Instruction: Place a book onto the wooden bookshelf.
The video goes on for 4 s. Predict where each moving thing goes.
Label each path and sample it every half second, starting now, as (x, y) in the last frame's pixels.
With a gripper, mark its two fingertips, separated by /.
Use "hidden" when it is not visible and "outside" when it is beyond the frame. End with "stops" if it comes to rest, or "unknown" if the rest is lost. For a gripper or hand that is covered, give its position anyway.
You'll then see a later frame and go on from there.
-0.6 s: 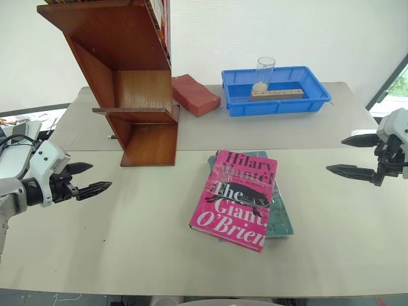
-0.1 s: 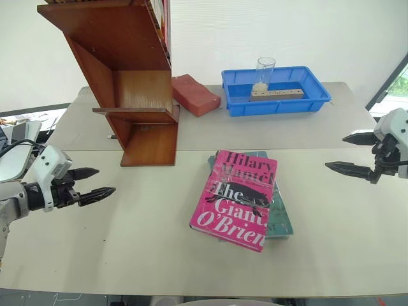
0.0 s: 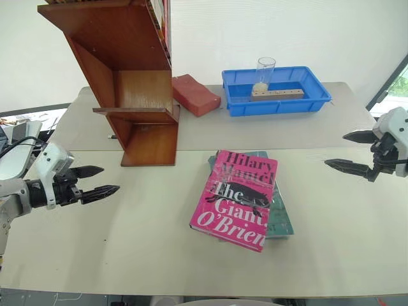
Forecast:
pink hardcover book: (237, 197) (234, 198) (231, 199) (218, 187) (219, 144) (212, 92) (160, 93) (139, 99) (137, 99)
left gripper: (105, 169)/(120, 187) (157, 177)/(163, 191) (209, 186)/(206, 195) (209, 180)/(206, 188) (215, 148)/(219, 156) (216, 97)/(223, 108) (167, 87)/(168, 99) (144, 89)/(145, 112) (105, 82)/(116, 120)
right gripper: (342, 137)/(324, 162) (308, 158)/(299, 173) (275, 179)/(275, 183) (261, 177)/(263, 179) (277, 160)/(279, 162) (297, 127)/(298, 130) (287, 99)/(289, 101) (282, 98)/(284, 101) (287, 107)/(289, 109)

